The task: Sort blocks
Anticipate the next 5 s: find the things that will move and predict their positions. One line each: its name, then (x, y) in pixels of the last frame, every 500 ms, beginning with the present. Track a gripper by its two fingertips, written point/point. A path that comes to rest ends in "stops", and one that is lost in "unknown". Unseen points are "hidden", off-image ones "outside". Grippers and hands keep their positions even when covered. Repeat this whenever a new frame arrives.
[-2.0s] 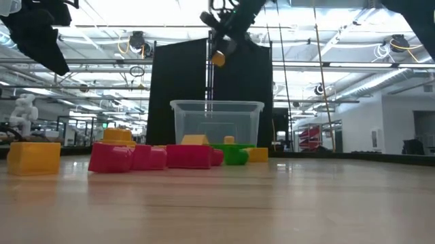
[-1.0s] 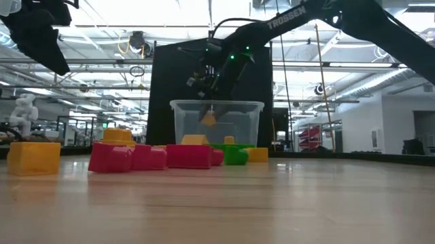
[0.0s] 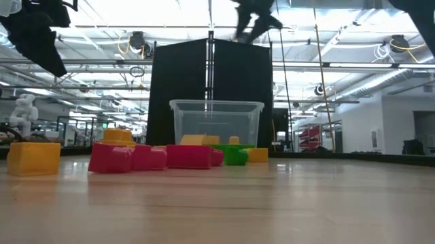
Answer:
small yellow block: (254, 155) (254, 155) (254, 155) (254, 155) (254, 155) (260, 156) (269, 158) (269, 158) (270, 158) (270, 158) (269, 153)
robot's right gripper: (234, 40)/(244, 45) (276, 82)/(287, 80) (254, 135)/(269, 135) (251, 136)/(264, 136) (245, 143)/(258, 142) (254, 149)/(268, 150) (270, 140)/(271, 141) (275, 140)/(267, 140) (271, 142)/(261, 140) (278, 170)/(268, 165) (278, 167)/(274, 165)

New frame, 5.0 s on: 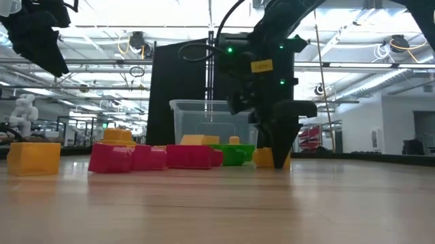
small yellow block: (271, 158) (238, 91) (217, 74) (225, 113) (230, 151) (230, 151) hidden hidden hidden hidden hidden
small yellow block: (234, 147) (234, 147) (234, 147) (237, 147) (245, 148) (245, 148) (247, 148) (245, 148) stops
robot's right gripper: (278, 169)/(274, 167) (222, 84)/(224, 85) (214, 79)/(219, 80) (217, 105)/(223, 106) (202, 64)/(216, 72) (225, 91)/(229, 91) (245, 140)/(251, 136) (243, 139)/(246, 136) (229, 93)/(230, 92) (256, 113)/(257, 113) (255, 138)/(255, 138)

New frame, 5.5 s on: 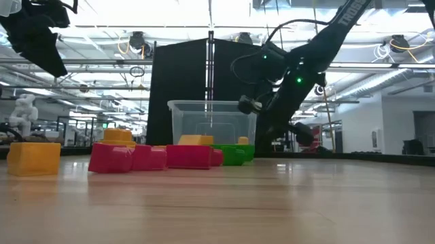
long green block: (231, 152) (192, 152) stops
robot's right gripper: (254, 146)/(254, 146) (197, 117)/(197, 117) (212, 104)/(213, 104) (203, 134)/(214, 132) (200, 130)/(210, 127) (199, 156)/(209, 152) (193, 133)/(200, 131) (200, 138)/(207, 136) (203, 161)/(210, 159) (198, 137)/(205, 137) (206, 133)/(206, 133)

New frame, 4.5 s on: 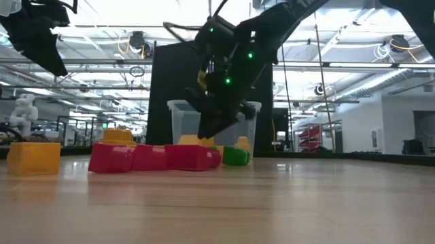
green two-stud block: (236, 156) (236, 156) (236, 156) (236, 156) (236, 156) (236, 156) (239, 156) (242, 156) stops
long green block: (194, 155) (194, 155) (194, 155) (194, 155) (194, 155) (204, 155) (218, 155) (232, 155) (240, 155) stops
robot's left gripper: (60, 75)/(65, 73) (61, 75)/(66, 73) (122, 41)/(130, 27) (163, 88)/(164, 88) (162, 113)/(162, 113) (170, 139)/(170, 139) (245, 111)/(245, 111) outside outside (85, 14)/(77, 1) (85, 17)/(78, 5)
robot's right gripper: (198, 137)/(205, 137) (206, 133)/(206, 133) (226, 7)/(226, 7) outside outside outside outside outside (256, 77)/(252, 77) (250, 139)/(235, 130) (252, 166)/(238, 159)

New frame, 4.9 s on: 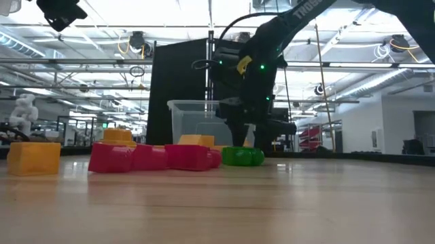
long green block: (240, 155) (250, 148) hidden hidden hidden hidden hidden hidden hidden hidden hidden
robot's left gripper: (84, 16)/(76, 3) (88, 29)/(85, 19) (89, 35)/(87, 26) (85, 41)/(83, 34) (84, 43)/(82, 36) (83, 44)/(80, 38) (82, 44)/(80, 38) (81, 45)/(79, 39) outside outside outside
robot's right gripper: (252, 163)/(236, 156) (249, 157)/(249, 156) (225, 48)/(225, 48) outside outside outside outside outside outside outside outside

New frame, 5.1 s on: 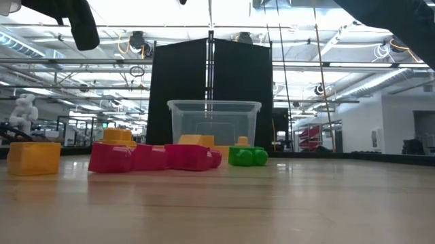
green two-stud block: (248, 157) (248, 157) (248, 157) (248, 157) (248, 157) (247, 157) (247, 157) (247, 157) (248, 149) (235, 117) hidden
robot's right gripper: outside outside outside (225, 68)/(225, 73) (249, 109)/(242, 114) (253, 135)/(244, 134) (259, 151)/(245, 146) (252, 169)/(237, 161) (252, 172)/(247, 169) (216, 98)/(219, 102) outside

